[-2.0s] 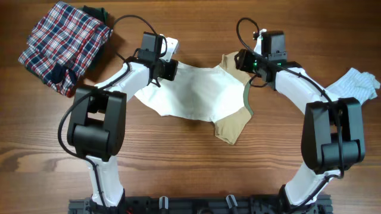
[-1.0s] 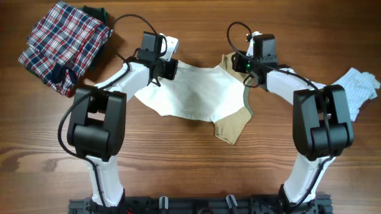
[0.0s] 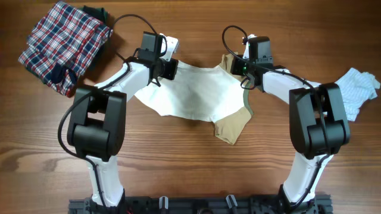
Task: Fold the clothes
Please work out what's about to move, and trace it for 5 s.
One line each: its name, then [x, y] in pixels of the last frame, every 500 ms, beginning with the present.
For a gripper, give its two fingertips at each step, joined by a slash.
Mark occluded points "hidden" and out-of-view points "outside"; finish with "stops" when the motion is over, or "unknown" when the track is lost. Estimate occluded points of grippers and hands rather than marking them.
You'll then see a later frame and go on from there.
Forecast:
white shirt with tan sleeves: [201, 95] [200, 96] [199, 97] [199, 98] [198, 102] [198, 104] stops
robot's left gripper: [174, 66]/[174, 66] [172, 67]/[173, 67] [172, 70]/[172, 70] [169, 68]/[169, 68] [167, 77]/[167, 77] [166, 84]/[166, 84] [163, 85]/[163, 85] [156, 87]/[169, 91] [154, 82]/[174, 88] [164, 88]/[173, 90] [165, 88]/[173, 90]
robot's right gripper: [235, 62]/[235, 62] [235, 66]/[235, 66] [239, 76]/[239, 76] [241, 79]/[241, 79] [243, 90]/[243, 90] [244, 99]/[244, 99] [246, 105]/[246, 106] [245, 103]/[245, 103] [229, 85]/[248, 90] [228, 86]/[243, 89] [224, 93]/[240, 91]

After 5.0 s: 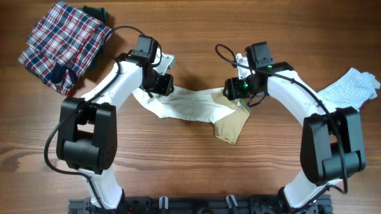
robot's left gripper: [165, 88]/[173, 90] [164, 88]/[173, 90] [164, 88]/[173, 90] [164, 88]/[173, 90] [157, 85]/[178, 92] [156, 83]/[179, 90] [156, 82]/[179, 89] stops
robot's right gripper: [224, 93]/[240, 91] [224, 95]/[239, 91] [223, 99]/[236, 95] [229, 97]/[229, 97] [234, 105]/[234, 105] [243, 115]/[243, 116] [240, 119]/[247, 121] [233, 101]/[234, 101] [230, 114]/[230, 114] [230, 127]/[230, 127] [231, 101]/[231, 101]

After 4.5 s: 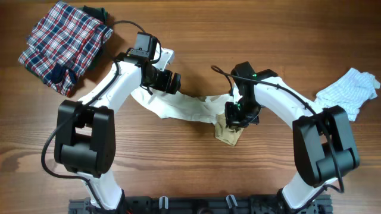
robot's left gripper: [156, 79]/[179, 87] [156, 80]/[179, 87] [156, 80]/[179, 87] [156, 79]/[179, 87] [158, 71]/[176, 77] [183, 89]/[183, 89] [181, 98]/[181, 98] [180, 100]/[180, 100] [177, 107]/[177, 107] [178, 90]/[178, 90] [173, 95]/[173, 95]
robot's right gripper: [230, 127]/[230, 127] [231, 101]/[231, 101] [231, 116]/[231, 116] [223, 131]/[224, 131] [221, 123]/[222, 123] [225, 118]/[226, 118] [222, 109]/[222, 109] [221, 101]/[221, 101] stops

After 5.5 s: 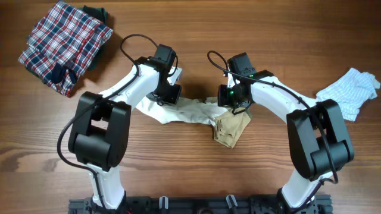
robot's left gripper: [171, 101]/[171, 101] [154, 99]/[154, 99] [146, 85]/[146, 85] [174, 97]/[174, 97] [196, 96]/[196, 96] [194, 103]/[194, 103] [190, 105]/[190, 105] [188, 113]/[188, 113] [181, 98]/[181, 98] [178, 101]/[178, 101] [178, 107]/[178, 107]

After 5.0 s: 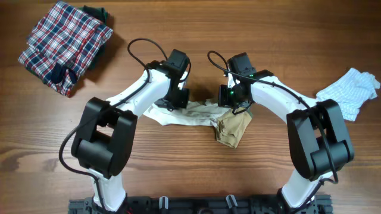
robot's left gripper: [178, 107]/[178, 107] [170, 119]/[170, 119] [181, 99]/[181, 99] [177, 111]/[177, 111] [149, 113]/[149, 113] [171, 91]/[171, 91] [174, 103]/[174, 103] [172, 109]/[172, 109] [160, 119]/[160, 119] [150, 109]/[150, 109] [169, 111]/[169, 111]

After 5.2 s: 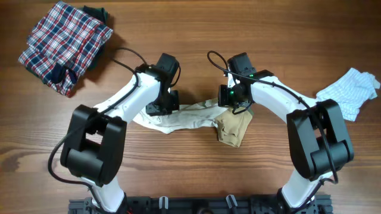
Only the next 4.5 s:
white shirt with tan sleeves: [194, 117] [194, 118] [193, 118] [193, 118] [193, 118] [194, 118] [196, 118] [207, 114] [217, 110] [224, 108]
robot's left gripper: [168, 113]/[168, 113] [162, 120]/[162, 120] [133, 112]/[133, 112] [156, 102]/[156, 102] [159, 116]/[159, 116] [162, 130]/[162, 130] [174, 105]/[174, 105] [182, 111]/[182, 111] [170, 107]/[180, 106] [149, 107]/[173, 101]
robot's right gripper: [222, 103]/[222, 103] [222, 103]/[222, 103] [222, 103]/[222, 103] [222, 102]/[222, 102] [222, 102]/[222, 102] [222, 102]/[222, 102] [224, 103]/[224, 103] [248, 92]/[248, 92] [238, 81]/[262, 88] [256, 79]/[283, 89]

